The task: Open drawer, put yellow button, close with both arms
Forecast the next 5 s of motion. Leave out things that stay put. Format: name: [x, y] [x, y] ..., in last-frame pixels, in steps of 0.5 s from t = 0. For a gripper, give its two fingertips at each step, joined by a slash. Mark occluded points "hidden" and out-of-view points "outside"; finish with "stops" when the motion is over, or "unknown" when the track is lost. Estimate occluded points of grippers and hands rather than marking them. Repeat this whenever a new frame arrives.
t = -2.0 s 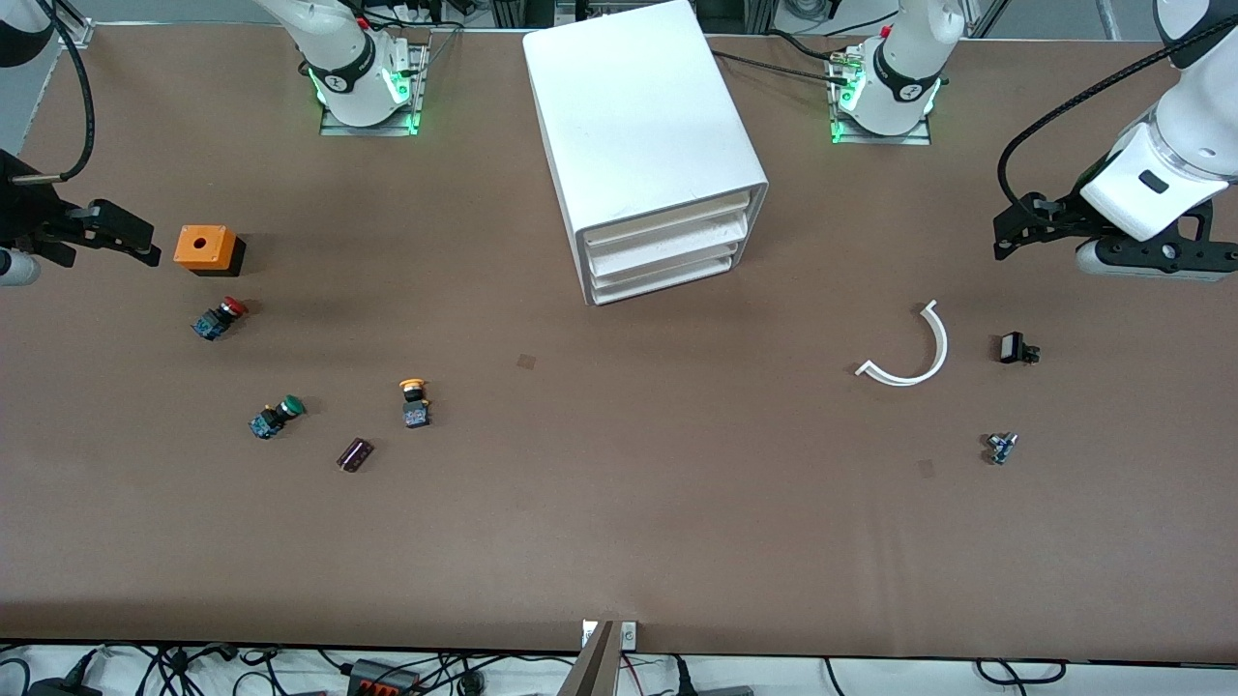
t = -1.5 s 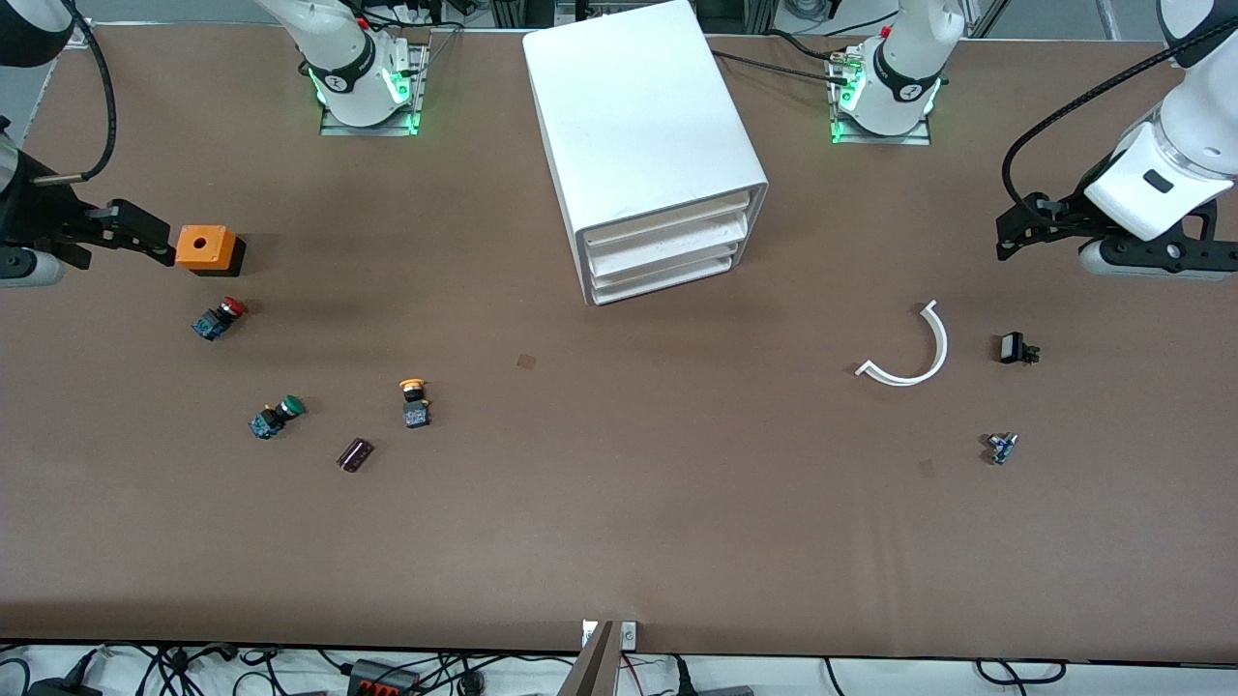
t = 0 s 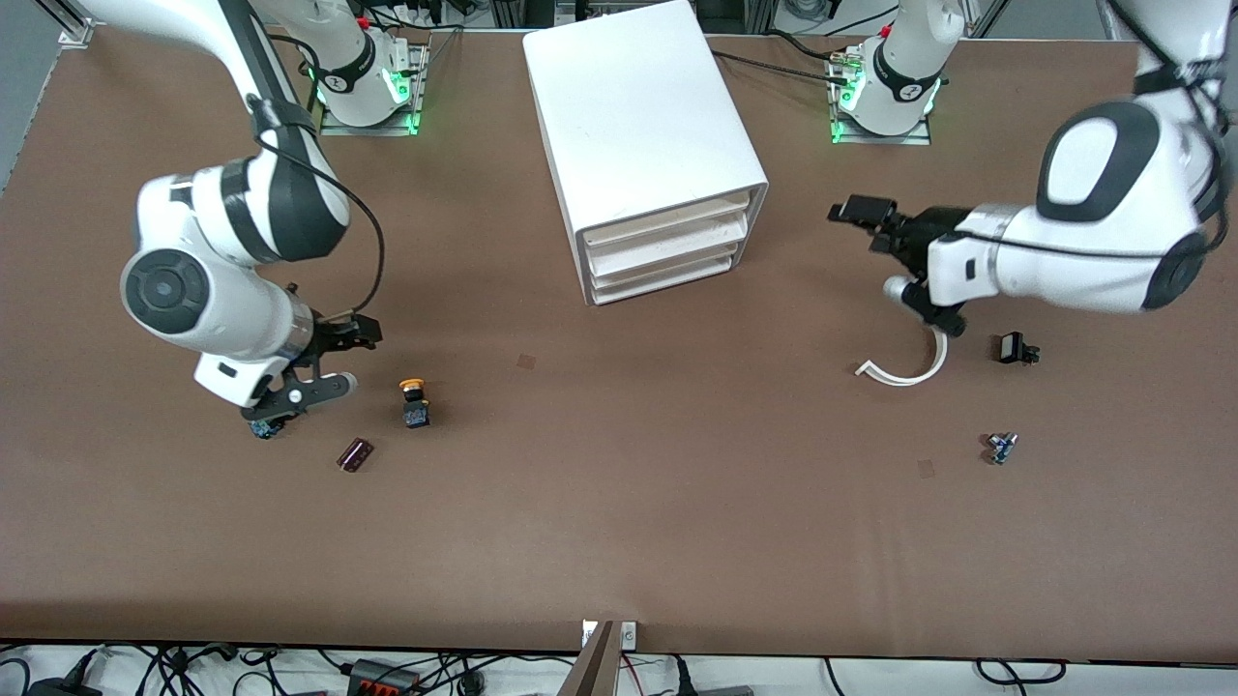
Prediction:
yellow push button: [414, 402] [414, 402] [414, 402] [414, 402] [414, 402] [414, 402] [410, 401] [429, 380] [502, 336] [601, 294] [673, 268]
white drawer: [654, 174] [654, 174] [654, 174] [656, 181] [661, 196] [666, 212] [681, 256] stops
robot's left gripper: [829, 215]/[867, 244] [760, 256]/[772, 294] [709, 224]/[717, 254] [703, 207]/[707, 229] [700, 208]/[701, 215] [715, 249]/[715, 255] [730, 299]/[730, 308] [768, 298]/[777, 328] [817, 291]/[859, 316] [880, 296]/[942, 317] [897, 331]/[960, 349]
robot's right gripper: [306, 360]/[367, 344] [348, 382]/[404, 367] [373, 402]/[425, 387] [383, 413]/[434, 399] [392, 413]/[433, 403] [402, 412]/[424, 407] [382, 421]/[408, 415] [414, 402]/[442, 393] [495, 351]/[525, 341] [597, 296]/[627, 286] [656, 271]/[684, 262]

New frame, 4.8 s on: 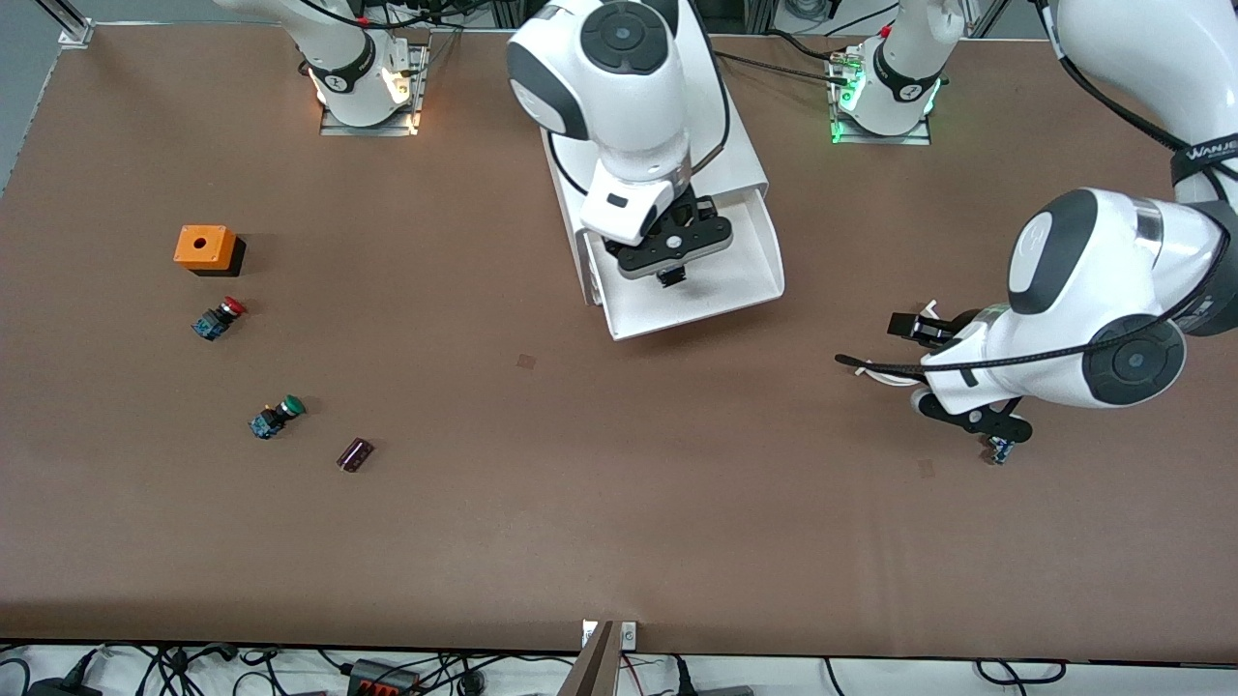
yellow push button: [669, 265] [676, 274] [675, 276] [673, 276] [673, 276] [673, 276] [673, 276] [669, 259] [662, 233] hidden hidden
white drawer: [683, 261] [683, 261] [683, 261] [683, 261] [683, 261] [683, 261] [683, 261] [678, 244] [670, 219] [662, 197] [655, 176]
robot's left gripper: [899, 328]/[963, 346] [900, 332]/[963, 349] [900, 332]/[963, 349] [900, 332]/[963, 349] [898, 336]/[961, 352] [813, 363]/[877, 363] [711, 368]/[770, 359] [670, 337]/[726, 327] [649, 291]/[705, 282] [645, 264]/[700, 258] [639, 243]/[693, 237]
robot's right gripper: [650, 271]/[678, 261] [659, 277]/[686, 270] [659, 283]/[685, 277] [651, 285]/[695, 275] [592, 302]/[659, 296] [378, 395]/[449, 391] [220, 412]/[289, 414] [120, 370]/[195, 376] [68, 302]/[148, 305] [96, 267]/[173, 270] [107, 236]/[182, 239]

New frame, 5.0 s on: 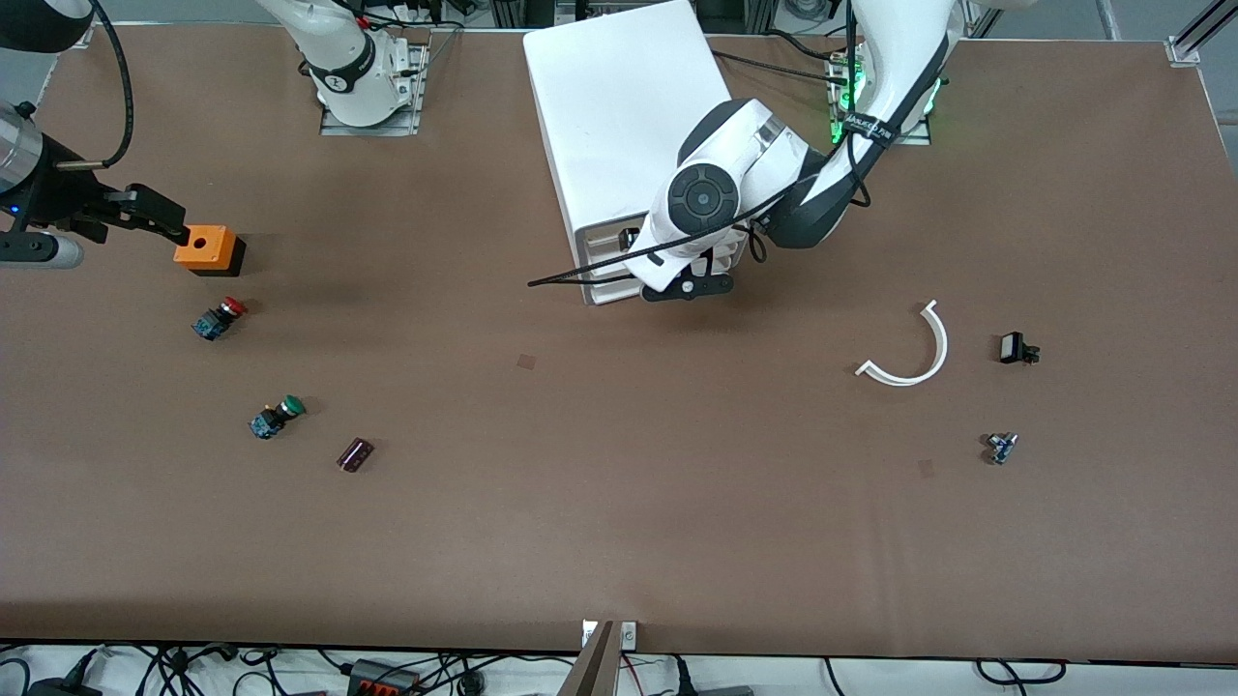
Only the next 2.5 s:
robot's left gripper: [639, 243]/[693, 237] [674, 273]/[730, 262] [800, 299]/[866, 293] [944, 292]/[1021, 299] [1006, 294]/[1083, 301] [1010, 272]/[1086, 277]

